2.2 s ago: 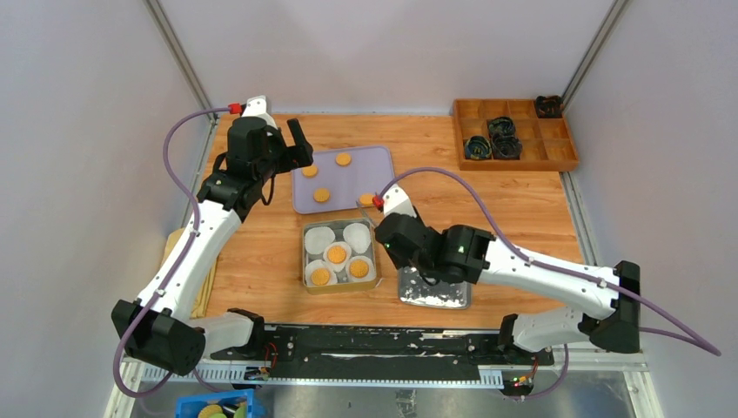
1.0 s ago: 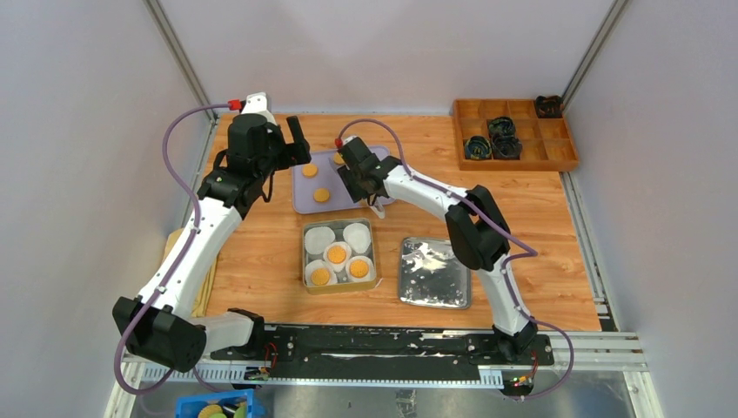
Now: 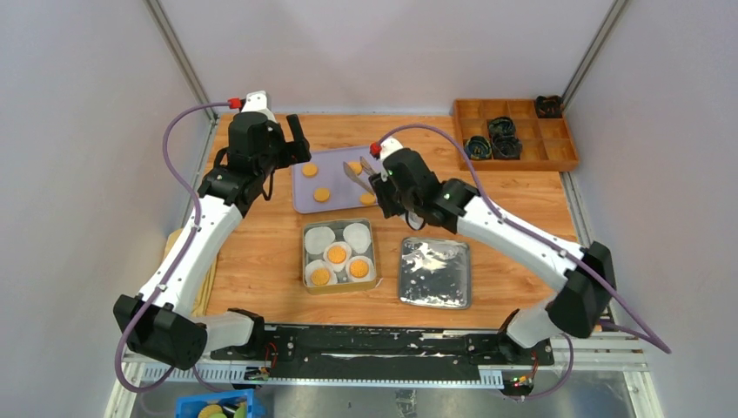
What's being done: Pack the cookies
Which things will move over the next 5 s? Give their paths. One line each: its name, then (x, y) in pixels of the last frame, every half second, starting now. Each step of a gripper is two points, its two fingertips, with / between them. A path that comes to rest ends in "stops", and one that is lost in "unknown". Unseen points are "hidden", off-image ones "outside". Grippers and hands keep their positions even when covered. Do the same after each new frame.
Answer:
round orange cookie: (355, 167) (353, 217) (360, 237) (361, 242) (360, 243) (360, 244) (360, 244) (360, 244) (360, 244) hidden hidden
round orange cookie: (322, 195) (322, 195) (322, 195) (322, 195) (322, 195) (322, 195) (321, 194) (326, 194) (329, 197) (326, 238) (325, 237)
metal tongs: (381, 193) (381, 239) (387, 255) (378, 248) (362, 230) (347, 215) (346, 212) (348, 209) (358, 217) (356, 253) (352, 252)
robot's right gripper: (381, 202)/(393, 194) (388, 259)/(400, 249) (389, 267)/(401, 257) (387, 257)/(402, 245) (356, 213)/(368, 203) (347, 222)/(358, 212) (342, 219)/(352, 210) (348, 211)/(358, 203) (359, 226)/(371, 216) (356, 261)/(366, 250) (350, 257)/(360, 246)

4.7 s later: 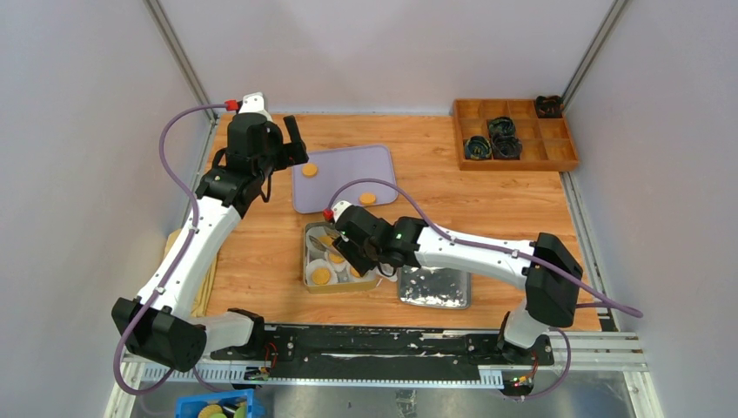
round orange cookie: (367, 199) (367, 199) (367, 199) hidden hidden hidden (384, 193) stops
metal tongs: (354, 255) (351, 249) (349, 251) (357, 223) (383, 199) (403, 185) (423, 171) (427, 177) stops
lavender tray: (344, 179) (344, 179) (344, 179) (344, 179) (349, 178) (355, 176) (361, 174) stops
robot's left gripper: (267, 152)/(303, 144) (268, 152)/(304, 144) (268, 152)/(304, 145) (269, 151)/(305, 144) (276, 151)/(311, 144) (277, 152)/(312, 145) (280, 154)/(314, 147) (282, 156)/(316, 149) (288, 158)/(321, 152) (313, 159)/(347, 158) (311, 164)/(345, 164)
robot's right gripper: (354, 263)/(364, 253) (350, 253)/(359, 243) (347, 255)/(359, 242) (358, 233)/(368, 225) (405, 197)/(414, 193) (414, 190)/(423, 187) (421, 176)/(430, 174) (422, 187)/(444, 183) (443, 195)/(464, 193) (463, 257)/(480, 258) (467, 276)/(479, 278)

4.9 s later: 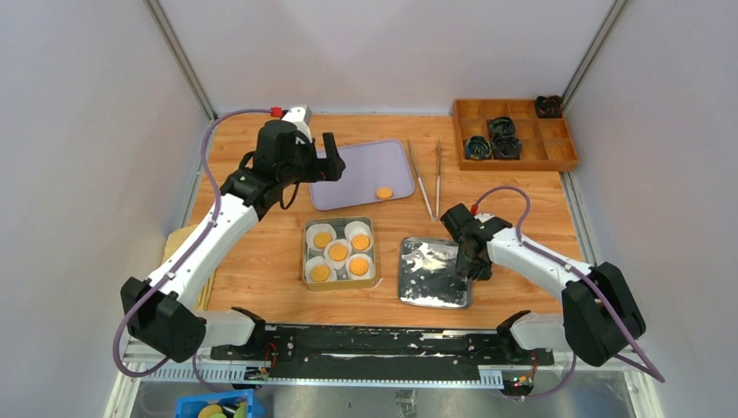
bear-print tin lid with silver inside: (435, 272) (434, 264) (427, 220) (414, 194) (412, 193) (404, 178) (387, 156) (379, 154) (381, 162) (380, 169) (384, 168)
robot's left gripper: (311, 164)/(345, 164) (312, 167)/(345, 167) (332, 170)/(362, 170) (365, 183)/(385, 184) (382, 190)/(388, 191) (382, 170)/(384, 170) (361, 156)/(363, 156) (354, 152)/(357, 151) (358, 159)/(360, 158) (353, 165)/(355, 165) (352, 171)/(354, 170)
robot's right gripper: (467, 276)/(479, 277) (471, 278)/(471, 278) (469, 215)/(469, 215) (455, 199)/(455, 199) (445, 199)/(445, 199) (446, 191)/(451, 190) (432, 199)/(449, 190) (412, 211)/(428, 197) (384, 213)/(396, 200) (370, 208)/(374, 199) (382, 191)/(383, 190)

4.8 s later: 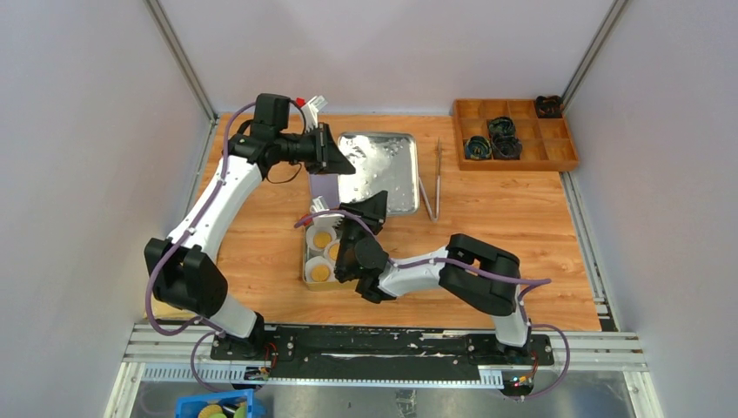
bear-print tin lid with silver inside: (378, 173) (398, 156) (417, 139) (482, 89) (531, 78) (532, 112) (515, 124) (513, 111) (530, 89) (457, 96) (412, 87)
robot's left gripper: (353, 171)/(355, 170) (348, 167)/(364, 161) (305, 102)/(334, 94) (295, 116)/(326, 109) (304, 121)/(333, 114) (301, 121)/(331, 114) (295, 118)/(326, 112) (303, 115)/(334, 110) (301, 110)/(333, 106) (302, 109)/(334, 104) (285, 112)/(320, 108)
robot's right gripper: (381, 193)/(383, 190) (393, 182)/(394, 181) (416, 172)/(418, 171) (473, 128)/(476, 128) (524, 133)/(529, 132) (532, 148)/(533, 146) (517, 161)/(518, 160) (504, 162)/(507, 159) (495, 141)/(499, 138) (495, 121)/(500, 119) (415, 105)/(418, 104)

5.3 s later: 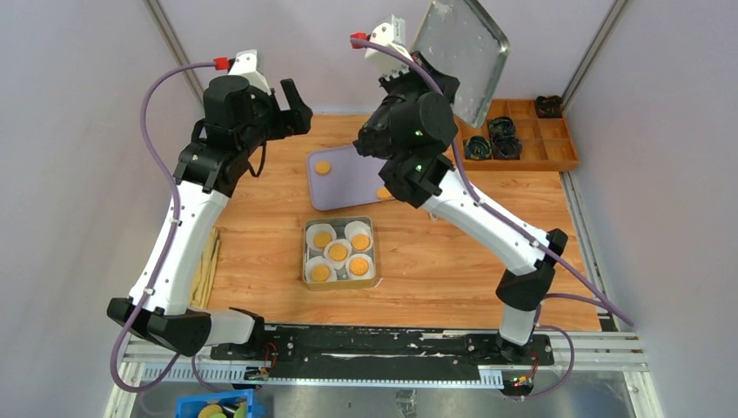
bear-print tin lid with silver inside: (460, 55) (447, 76) (437, 84) (430, 77) (450, 98) (476, 123) (502, 149) (494, 164) (474, 84) (395, 123) (395, 153)
robot's left gripper: (274, 115)/(310, 110) (267, 126)/(305, 122) (269, 131)/(306, 127) (274, 128)/(311, 125) (277, 123)/(313, 121) (276, 122)/(312, 119) (271, 118)/(308, 116) (265, 114)/(304, 112) (265, 116)/(303, 113) (259, 119)/(298, 116) (268, 131)/(305, 128)
robot's right gripper: (453, 80)/(456, 79) (438, 102)/(439, 100) (433, 104)/(435, 103) (425, 107)/(428, 106) (420, 173)/(425, 171) (487, 212)/(489, 208) (500, 209)/(502, 205) (490, 233)/(491, 228) (473, 135)/(477, 133) (387, 150)/(389, 148) (400, 172)/(401, 171)

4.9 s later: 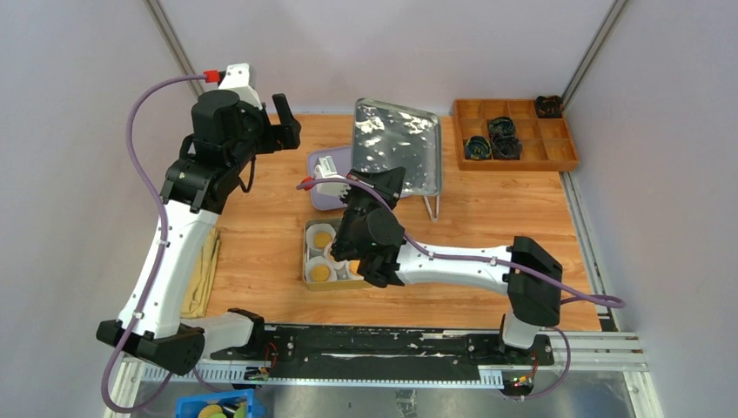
bear-print tin lid with silver inside: (397, 148) (394, 163) (394, 173) (394, 183) (386, 185) (379, 185) (373, 185) (358, 161) (338, 165) stops
robot's left gripper: (260, 127)/(299, 124) (308, 145)/(339, 147) (339, 149)/(368, 155) (333, 147)/(363, 154) (357, 153)/(380, 161) (365, 150)/(366, 150) (361, 141)/(363, 141) (349, 120)/(351, 120) (311, 121)/(314, 121) (311, 129)/(313, 129) (312, 127)/(315, 127)
robot's right gripper: (400, 168)/(401, 166) (388, 188)/(388, 187) (379, 189)/(380, 188) (377, 187)/(378, 186) (347, 197)/(348, 196) (351, 197)/(351, 195) (364, 189)/(370, 180) (367, 196)/(382, 180) (428, 170)/(466, 161) (444, 208)/(486, 177) (633, 49)/(579, 45)

